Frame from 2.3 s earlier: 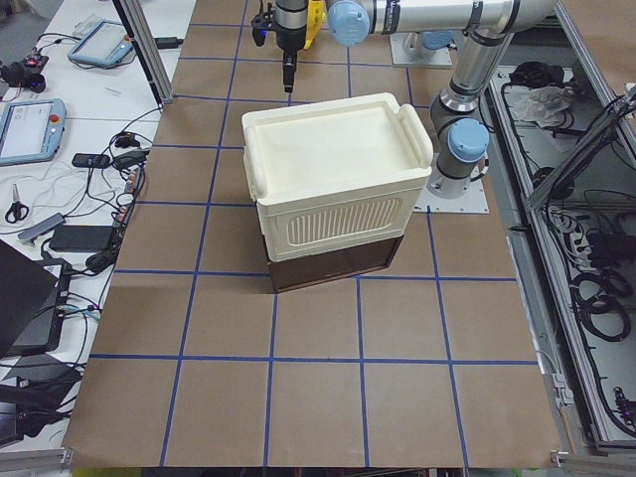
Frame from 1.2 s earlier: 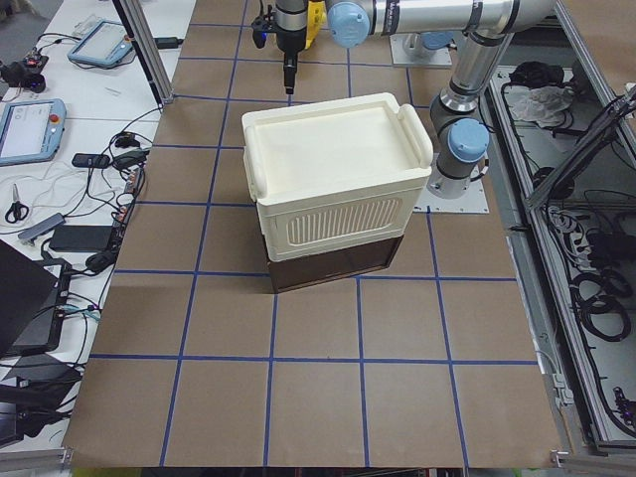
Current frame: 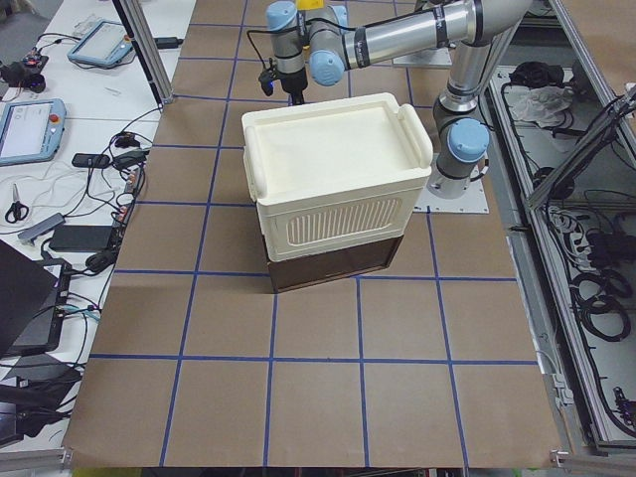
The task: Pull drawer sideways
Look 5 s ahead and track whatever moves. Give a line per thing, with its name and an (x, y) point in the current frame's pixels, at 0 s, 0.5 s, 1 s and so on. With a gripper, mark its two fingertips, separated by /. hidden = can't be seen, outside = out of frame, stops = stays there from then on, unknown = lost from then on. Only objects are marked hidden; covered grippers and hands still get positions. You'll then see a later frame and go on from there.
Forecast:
black robot gripper: (300, 121)/(297, 112) (300, 134)/(297, 125) (301, 147)/(296, 139) (301, 160)/(296, 152) (301, 165)/(296, 157) (300, 170)/(296, 162) (298, 172)/(294, 164) stops

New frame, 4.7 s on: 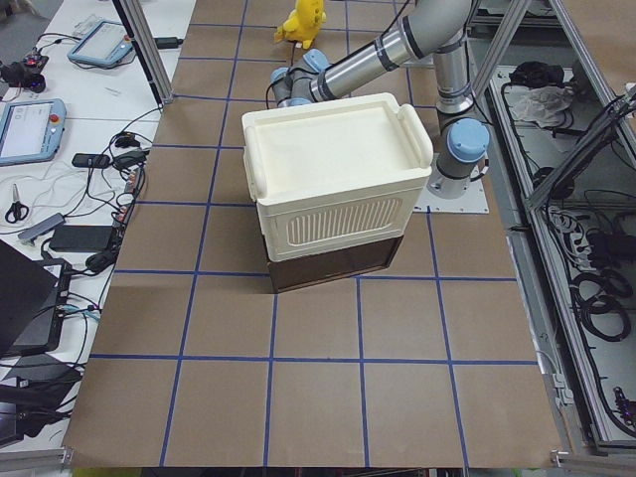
black robot gripper: (297, 175)/(294, 169) (297, 175)/(294, 169) (298, 172)/(295, 166) (299, 168)/(296, 162) (300, 164)/(297, 158) (300, 157)/(297, 151) (300, 153)/(297, 147) stops

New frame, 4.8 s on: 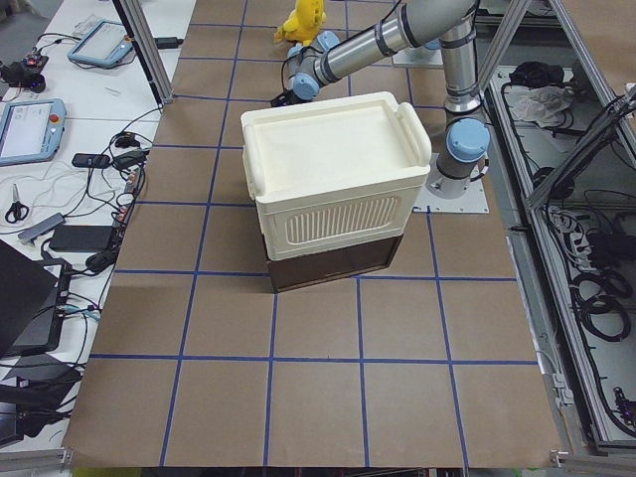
black robot gripper: (300, 149)/(297, 143) (300, 149)/(297, 143) (300, 149)/(297, 143) (300, 149)/(297, 143) (300, 148)/(297, 142) (300, 148)/(297, 141) (300, 147)/(297, 140) (300, 146)/(296, 138) (298, 134)/(292, 125) (295, 119)/(288, 109) (293, 104)/(284, 93)

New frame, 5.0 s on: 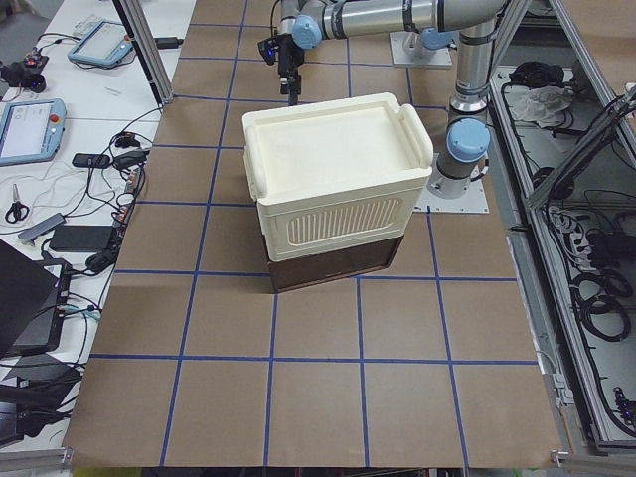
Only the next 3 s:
black robot gripper: (293, 105)/(284, 94) (296, 91)/(286, 78) (297, 78)/(287, 62) (282, 75)/(274, 56) (284, 70)/(277, 51) (286, 65)/(280, 45) (287, 63)/(282, 43)

